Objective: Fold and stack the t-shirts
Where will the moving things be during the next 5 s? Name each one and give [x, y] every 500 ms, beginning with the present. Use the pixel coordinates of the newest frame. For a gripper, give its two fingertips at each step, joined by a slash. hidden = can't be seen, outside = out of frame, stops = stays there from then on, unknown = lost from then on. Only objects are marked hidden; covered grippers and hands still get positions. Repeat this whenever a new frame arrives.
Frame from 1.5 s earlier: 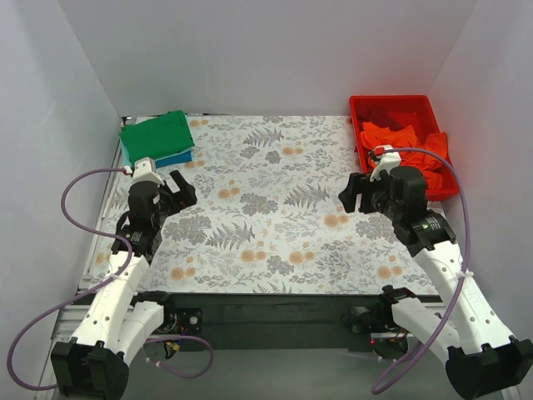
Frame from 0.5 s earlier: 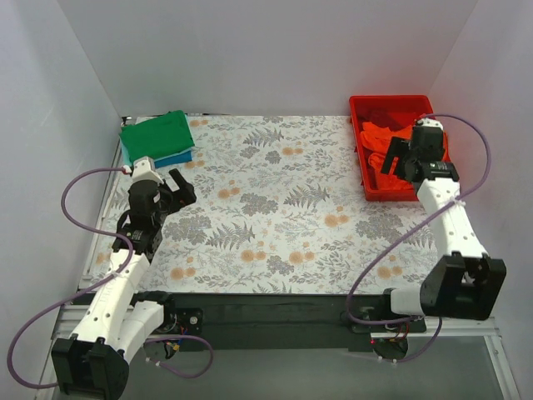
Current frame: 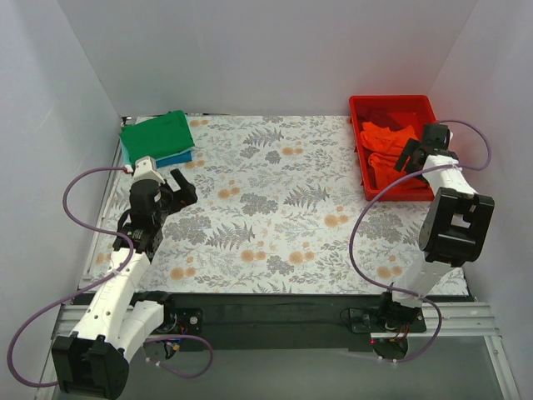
orange t-shirt: [403, 156] [404, 151] [405, 147] [410, 139] [396, 135] [319, 151] [273, 180] [278, 209] stops
robot's left gripper: [178, 201]/[190, 178] [180, 202]/[192, 179] [180, 202]/[192, 179] [182, 202]/[194, 179] [183, 201]/[195, 179] [182, 202]/[194, 179] [181, 202]/[194, 180] [218, 227]/[233, 208] [220, 223]/[230, 201] [223, 198]/[228, 179] [225, 194]/[228, 182]
robot's right gripper: [402, 169]/[426, 180] [413, 170]/[416, 171] [441, 142]/[441, 142] [455, 102]/[455, 102] [437, 23]/[437, 23] [320, 63]/[320, 63] [299, 151]/[320, 144] [317, 207]/[342, 205] [312, 226]/[333, 223] [311, 236]/[330, 233] [312, 236]/[332, 233]

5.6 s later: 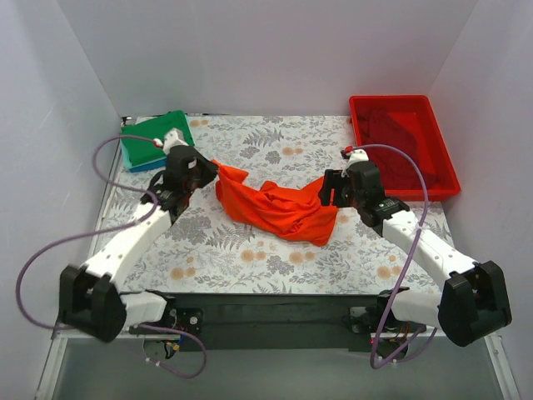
orange t-shirt: [278, 207] [266, 213] [265, 213] [265, 213] [272, 201] [270, 218] [266, 238] [266, 238] [268, 237] [273, 234] [279, 233]
robot's left gripper: [217, 163]/[217, 163] [202, 198]/[202, 198] [199, 215]/[199, 215] [200, 216]/[200, 216] [191, 179]/[191, 179] [191, 209]/[191, 209] [191, 210]/[191, 210] [192, 212]/[192, 212] [194, 212]/[194, 212] [212, 215]/[212, 215] [236, 228]/[244, 217]
robot's right gripper: [319, 192]/[340, 191] [305, 192]/[324, 190] [291, 192]/[308, 190] [292, 194]/[293, 193] [323, 158]/[323, 158] [332, 237]/[353, 239] [327, 241]/[340, 243] [320, 249]/[332, 251] [320, 247]/[324, 247] [331, 233]/[331, 233] [356, 226]/[356, 226]

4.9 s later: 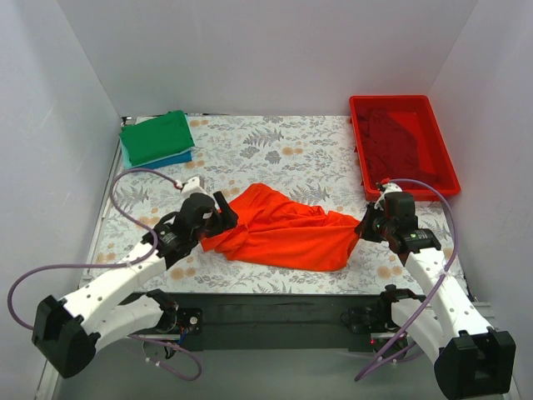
orange t-shirt: [279, 233] [279, 233] [279, 233] [279, 233] [279, 233] [280, 192] [261, 163] [248, 219] [264, 257] [248, 234] [252, 250]
robot's left gripper: [225, 225]/[234, 209] [203, 252]/[204, 234] [207, 251]/[208, 237] [209, 243]/[209, 241] [208, 238]/[208, 238] [198, 149]/[198, 149] [132, 113]/[132, 113] [104, 110]/[104, 110] [186, 158]/[186, 158] [176, 169]/[176, 169] [179, 192]/[179, 192]
robot's right gripper: [357, 228]/[357, 228] [358, 230]/[358, 230] [357, 231]/[357, 231] [356, 231]/[356, 231] [357, 231]/[357, 231] [362, 155]/[362, 155] [405, 119]/[405, 119] [406, 138]/[406, 138] [364, 189]/[364, 189] [356, 220]/[359, 220] [346, 235]/[356, 237]

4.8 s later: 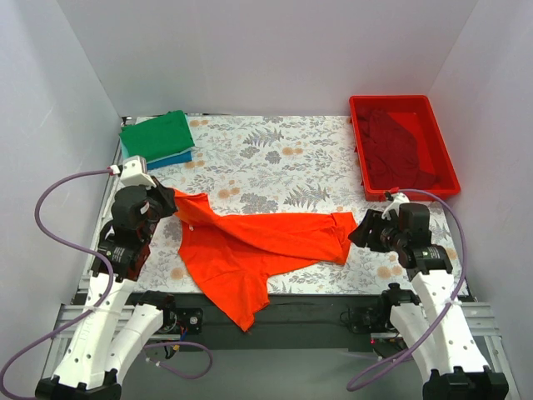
orange t-shirt: [252, 250] [252, 251] [252, 251] [252, 251] [252, 251] [253, 239] [253, 199] [255, 169] [259, 211] [273, 200] [273, 162]
robot's left gripper: [177, 188]/[177, 188] [181, 200]/[181, 200] [181, 201]/[181, 201] [181, 201]/[181, 201] [181, 201]/[181, 201] [179, 198]/[179, 198] [172, 166]/[172, 166] [120, 107]/[120, 107] [17, 143]/[17, 143] [184, 93]/[184, 93] [169, 105]/[169, 105]
robot's right gripper: [349, 235]/[364, 237] [336, 234]/[345, 235] [328, 222]/[338, 223] [324, 223]/[333, 223] [327, 226]/[334, 226] [331, 215]/[331, 215] [347, 184]/[347, 184] [411, 110]/[411, 110] outside [403, 127]/[403, 127] [412, 132]/[412, 132]

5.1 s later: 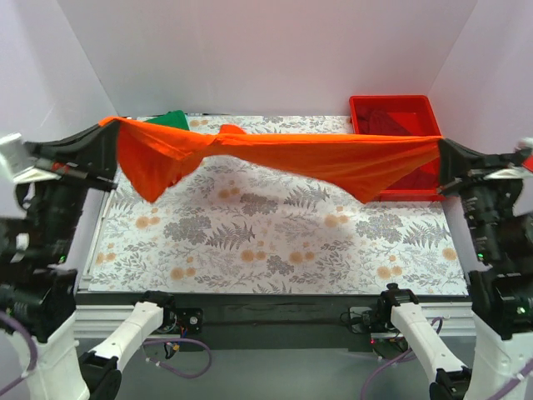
orange t-shirt: [272, 156] [256, 221] [269, 224] [272, 224] [272, 224] [272, 224] [269, 215] [266, 203] stops
robot's left gripper: [127, 118]/[127, 118] [141, 94]/[141, 94] [210, 116]/[217, 109] [195, 134]/[210, 115] [205, 190]/[218, 169] [214, 202]/[225, 182] [212, 192]/[224, 173] [212, 177]/[224, 158] [217, 177]/[232, 160] [209, 194]/[223, 174] [201, 213]/[212, 191]
robot's right gripper: [444, 135]/[444, 135] [453, 128]/[453, 128] [376, 153]/[381, 153] [356, 155]/[384, 158] [313, 198]/[336, 196] [309, 209]/[331, 208] [305, 197]/[327, 197] [302, 185]/[324, 185] [301, 183]/[323, 184] [312, 196]/[335, 196] [316, 215]/[339, 215]

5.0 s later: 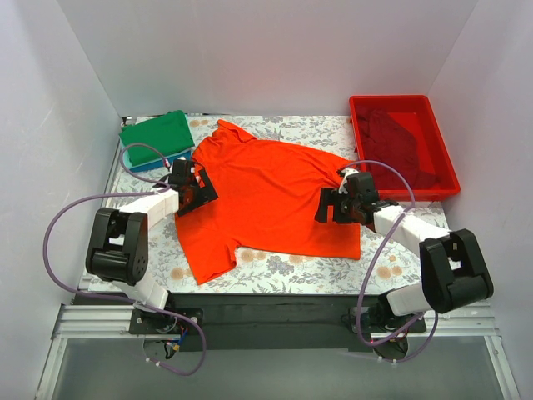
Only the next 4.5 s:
orange t-shirt: [265, 199] [263, 196] [261, 188] stops
robot's left gripper: [200, 213]/[211, 191] [198, 206]/[209, 185] [198, 194]/[210, 174] [191, 190]/[203, 167] [181, 249]/[186, 229] [186, 266]/[188, 249] [190, 257]/[190, 250] [198, 249]/[198, 249] stops
robot's right gripper: [316, 216]/[339, 216] [315, 213]/[338, 214] [311, 205]/[334, 205] [311, 200]/[334, 200] [327, 200]/[351, 202] [336, 206]/[360, 209] [338, 208]/[361, 211] [340, 230]/[363, 234] [342, 240]/[358, 244] [343, 242]/[352, 244]

